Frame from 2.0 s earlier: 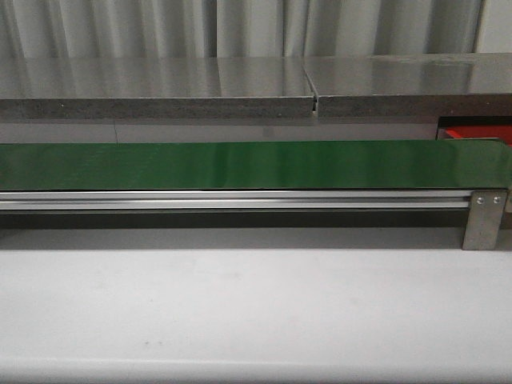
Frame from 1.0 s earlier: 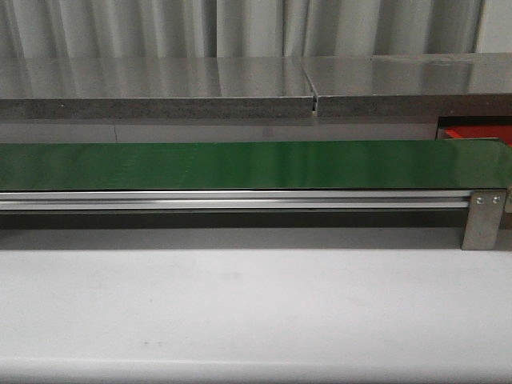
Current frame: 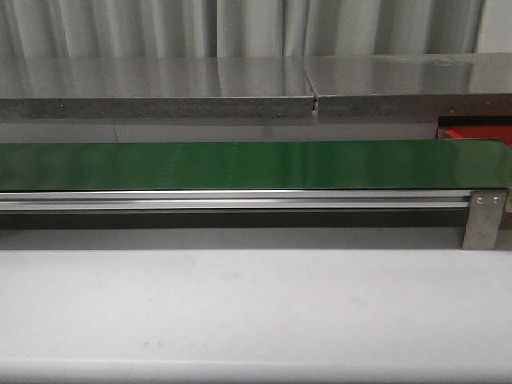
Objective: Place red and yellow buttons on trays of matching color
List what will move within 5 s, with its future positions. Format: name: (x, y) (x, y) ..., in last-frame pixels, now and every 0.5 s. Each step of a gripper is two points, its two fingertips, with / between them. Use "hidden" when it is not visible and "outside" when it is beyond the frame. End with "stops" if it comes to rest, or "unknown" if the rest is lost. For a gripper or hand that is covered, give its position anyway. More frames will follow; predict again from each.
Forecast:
red push button: hidden hidden hidden (5, 157) (16, 149) (28, 142) (49, 140) (71, 140) (95, 140) (118, 139) (142, 139)

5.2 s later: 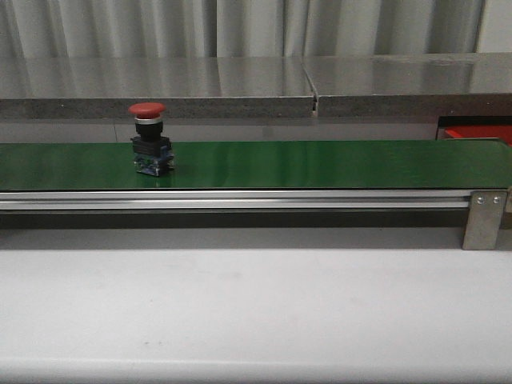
red push button: (151, 139) (177, 139) (202, 139) (226, 139) (248, 139) (270, 139) (293, 139) (318, 138) (343, 138) (369, 138) (394, 138)
yellow push button: hidden hidden hidden hidden hidden (13, 144) (23, 144) (45, 143) (70, 142) (95, 142) (119, 142)
robot's right gripper: outside outside outside outside outside outside outside outside (450, 0)/outside (390, 87)/(439, 77) (394, 119)/(442, 114)

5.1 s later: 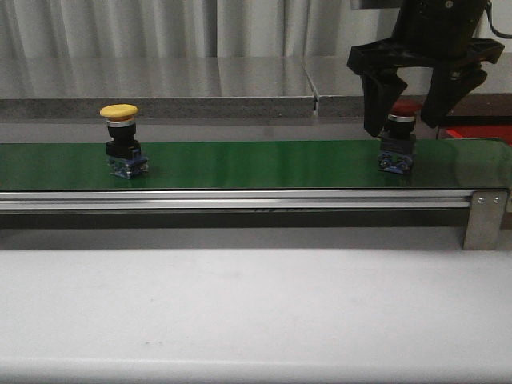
red push button: (399, 138) (421, 125) (501, 86) hidden hidden hidden (509, 136) stops
yellow push button: (124, 142) (147, 142) (170, 141) (194, 141) (217, 141) (240, 141) (264, 141) (289, 140) (313, 140) (338, 140) (363, 140)
robot's right gripper: (388, 127)/(436, 123) (398, 122)/(426, 121) outside outside outside outside outside (505, 62)/outside (457, 71)/(503, 69) (398, 98)/(433, 95) (361, 136)/(386, 132)

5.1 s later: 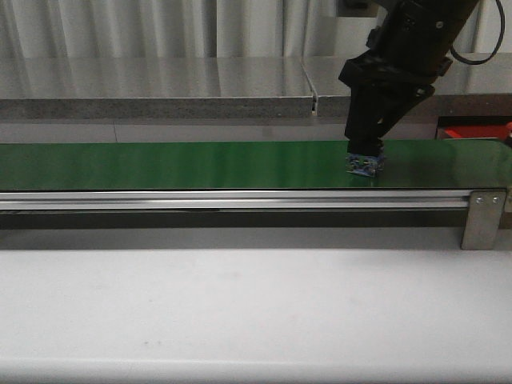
yellow push button: (368, 140) (399, 87) (469, 72) hidden hidden hidden hidden hidden hidden hidden hidden
robot's right gripper: (363, 134)/(383, 131) (379, 86)/(400, 84) (471, 32)/(496, 34) outside outside outside outside outside outside outside outside

